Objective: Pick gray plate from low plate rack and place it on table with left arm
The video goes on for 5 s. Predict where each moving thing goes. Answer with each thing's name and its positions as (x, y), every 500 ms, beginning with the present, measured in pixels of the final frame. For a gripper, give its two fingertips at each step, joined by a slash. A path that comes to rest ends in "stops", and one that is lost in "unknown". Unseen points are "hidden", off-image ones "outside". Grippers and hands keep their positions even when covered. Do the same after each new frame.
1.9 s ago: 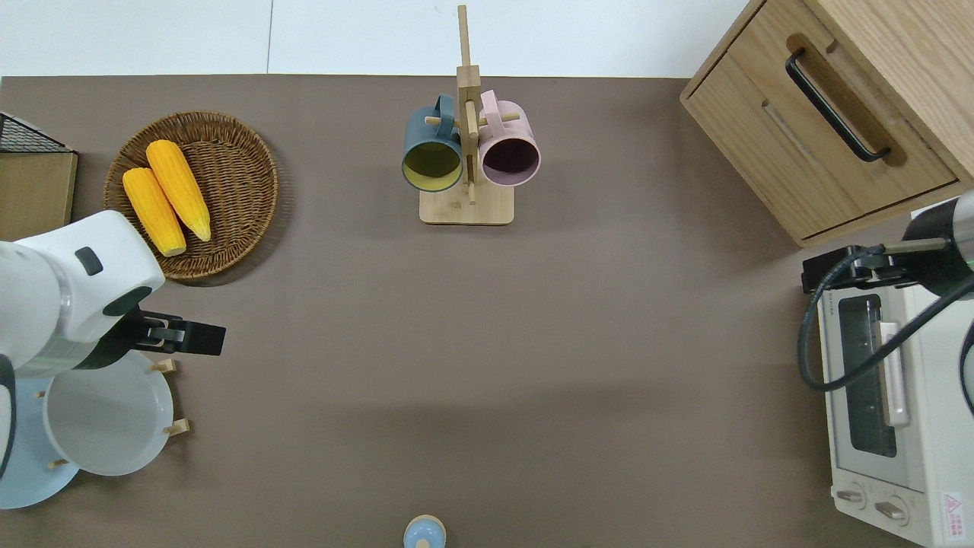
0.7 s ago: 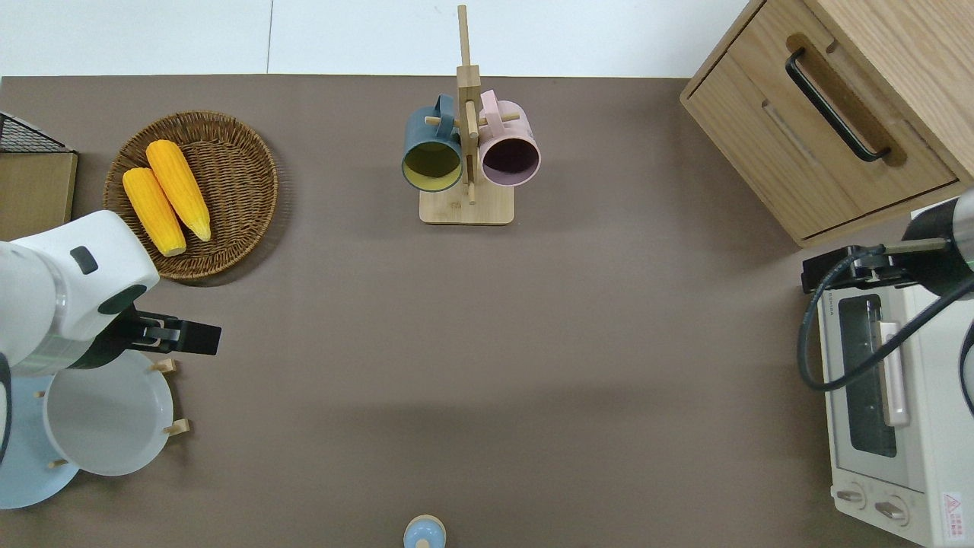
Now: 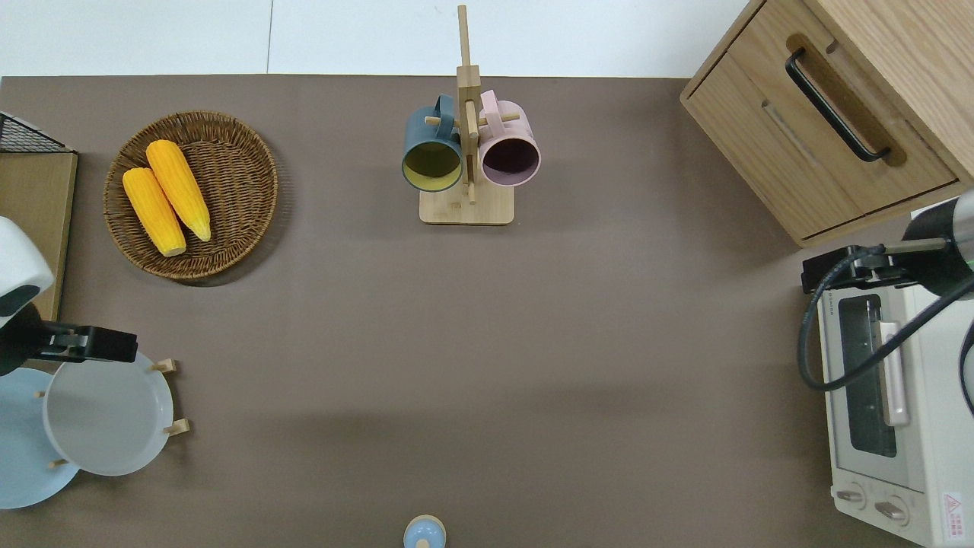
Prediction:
gray plate: (108, 409) (108, 409) (108, 409) (108, 409) (108, 409) (108, 409) (114, 408) (109, 409) (114, 414) (134, 425) (153, 437)
robot's left gripper: (134, 353)/(51, 348) (50, 375)/outside (59, 393)/outside (84, 397)/(12, 393) (97, 400)/(28, 399) (104, 404)/(39, 403) (87, 404)/(69, 404) (82, 403)/(75, 403) (78, 404)/(71, 404) (76, 413)/(69, 412) (112, 429)/(105, 429)

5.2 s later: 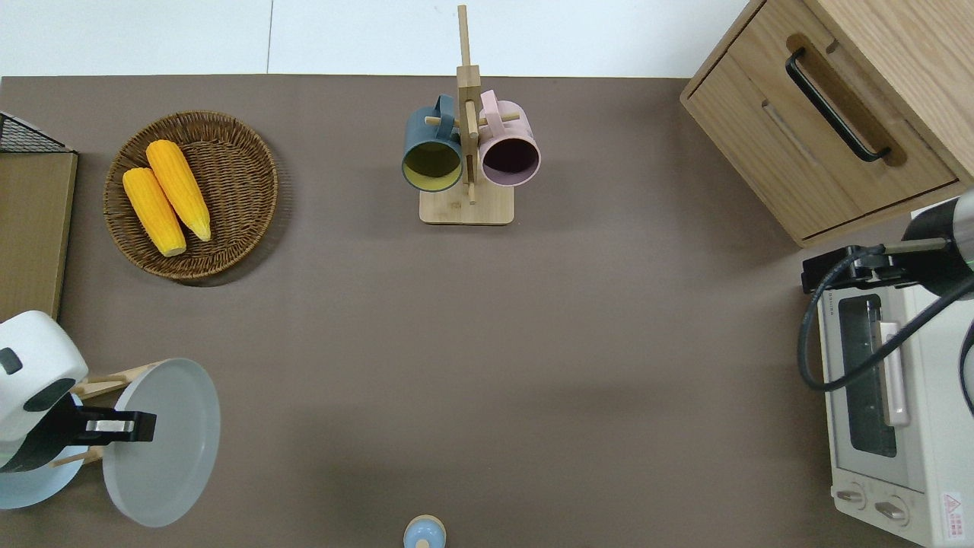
gray plate: (161, 441) (218, 440) (231, 442) (240, 444) (249, 445) (261, 442) (276, 440) (282, 437) (286, 431) (290, 429) (287, 422)
robot's left gripper: (135, 430)/(128, 430) (187, 427)/(182, 427) (211, 421)/(206, 421) (201, 431)/(198, 430) (218, 435)/(216, 434) (229, 431)/(227, 430) (249, 430)/(246, 430) (250, 429)/(248, 428) (257, 424)/(254, 423) (267, 423)/(255, 420) (264, 418)/(231, 409)

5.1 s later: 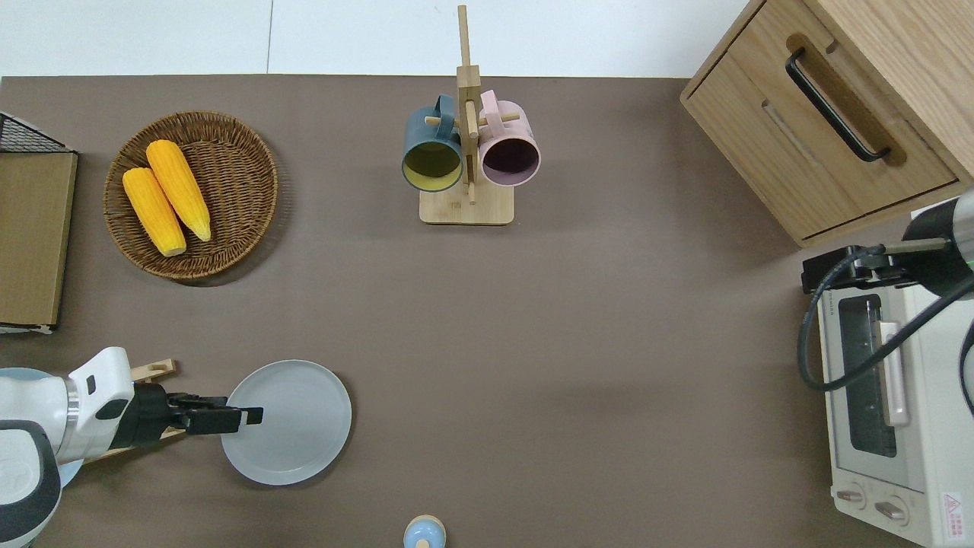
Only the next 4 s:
robot's left gripper: (262, 415)/(228, 405) (246, 401)/(209, 389) (252, 378)/(197, 373) (205, 370)/(135, 367) (175, 372)/(96, 366) (169, 372)/(89, 367) (168, 372)/(88, 366) (159, 367)/(78, 361) (152, 354)/(70, 348)

